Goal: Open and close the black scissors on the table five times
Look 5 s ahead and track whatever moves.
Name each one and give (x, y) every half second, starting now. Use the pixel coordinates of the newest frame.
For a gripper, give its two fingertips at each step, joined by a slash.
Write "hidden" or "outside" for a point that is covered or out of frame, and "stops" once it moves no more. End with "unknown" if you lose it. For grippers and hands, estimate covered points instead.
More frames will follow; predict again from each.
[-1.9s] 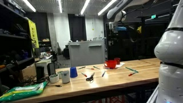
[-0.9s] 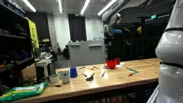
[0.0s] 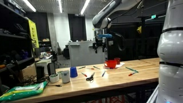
gripper: (103, 53)/(97, 54) (101, 59)/(93, 60) (99, 66)/(90, 67) (97, 70)/(88, 70) (96, 73)/(87, 73) (95, 75)/(87, 75) (93, 76)/(87, 76) (93, 77)/(88, 77) (91, 78)/(87, 78) (90, 79)/(86, 79) (90, 79)/(86, 79)

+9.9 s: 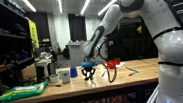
gripper: (91, 79)/(87, 79) (90, 79)/(87, 79) (93, 78)/(85, 79) (93, 78)/(85, 79) (91, 79)/(88, 79) (93, 79)/(86, 80) (93, 79)/(86, 80) (91, 79)/(88, 80) (91, 79)/(87, 79) (91, 77)/(86, 77) (96, 72)/(91, 73)

